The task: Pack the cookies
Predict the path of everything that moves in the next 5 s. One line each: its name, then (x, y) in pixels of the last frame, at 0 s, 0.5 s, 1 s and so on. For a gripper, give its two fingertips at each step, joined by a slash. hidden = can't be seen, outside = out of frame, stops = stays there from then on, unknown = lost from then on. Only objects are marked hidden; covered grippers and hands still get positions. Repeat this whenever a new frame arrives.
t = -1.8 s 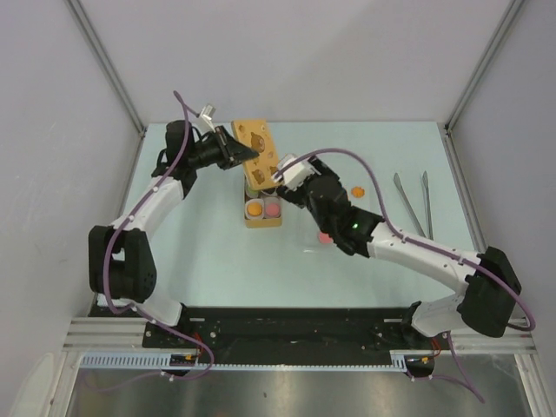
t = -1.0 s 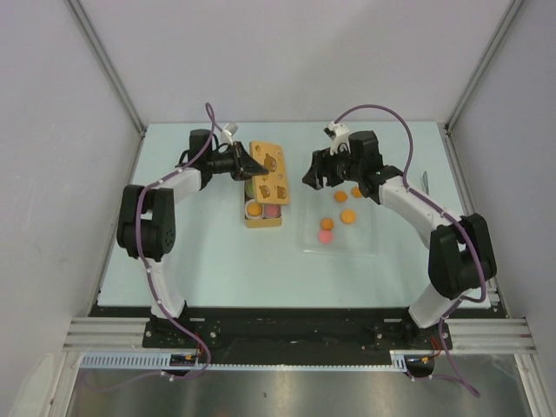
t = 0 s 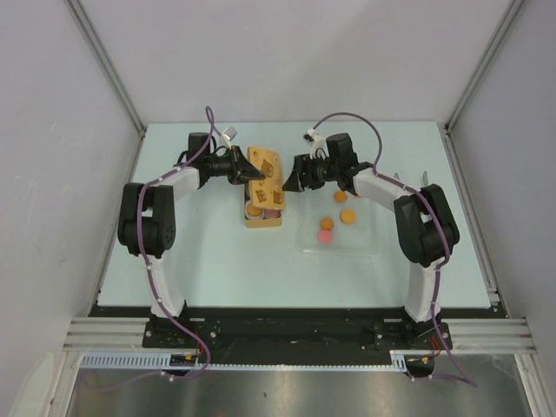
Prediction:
yellow bear-print tin lid: (266, 178) (266, 182) (265, 184) (264, 185) stops
robot's left gripper: (264, 177)/(265, 177) (263, 182)/(264, 181) (261, 186)/(262, 184) (259, 187)/(261, 185) (254, 191)/(259, 187) (249, 189)/(254, 185) (244, 188)/(251, 185) (240, 190)/(248, 187) (243, 193)/(251, 190) (244, 193)/(252, 192) (244, 197)/(251, 196)
robot's right gripper: (283, 188)/(296, 185) (277, 192)/(289, 189) (273, 194)/(284, 191) (272, 198)/(283, 195) (270, 200)/(281, 197) (270, 199)/(281, 195) (270, 199)/(281, 195) (269, 204)/(280, 199) (270, 203)/(282, 197) (272, 203)/(285, 196) (270, 207)/(282, 200)

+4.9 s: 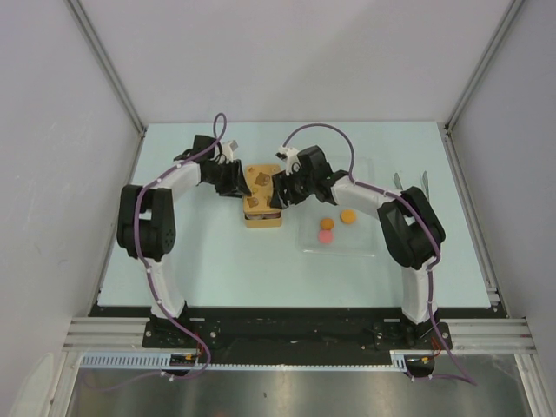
robot's left gripper: (243, 196)/(251, 195) (243, 200)/(251, 199) (243, 205)/(251, 204) (243, 208)/(251, 208) (245, 208)/(252, 208) (245, 208)/(252, 208) (245, 208)/(252, 208) (244, 209)/(251, 209) (244, 210)/(251, 210) stops
robot's right gripper: (271, 205)/(283, 199) (271, 209)/(284, 202) (269, 212)/(282, 204) (270, 217)/(282, 208) (271, 227)/(282, 212) (267, 222)/(277, 203) (270, 224)/(277, 204) (267, 226)/(272, 208) (266, 222)/(269, 212) (267, 222)/(269, 214) (268, 229)/(272, 213)

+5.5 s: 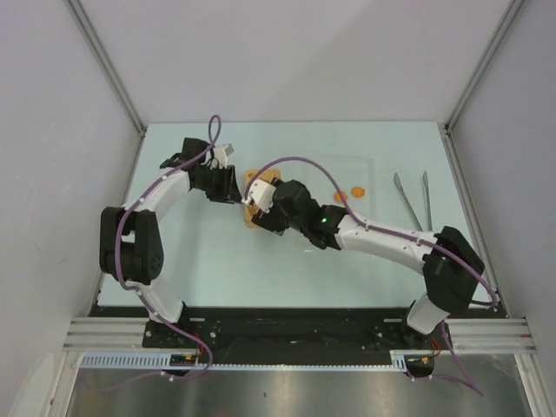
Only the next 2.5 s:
robot's left gripper: (236, 202)/(243, 202) (229, 172)/(239, 173) (197, 152)/(223, 155) (182, 145)/(214, 146) (179, 144)/(211, 146) (177, 144)/(209, 145)
robot's right gripper: (270, 217)/(281, 195) (334, 165)/(362, 152) (372, 147)/(405, 142) (377, 143)/(411, 139) (364, 144)/(399, 137) (369, 141)/(404, 135)

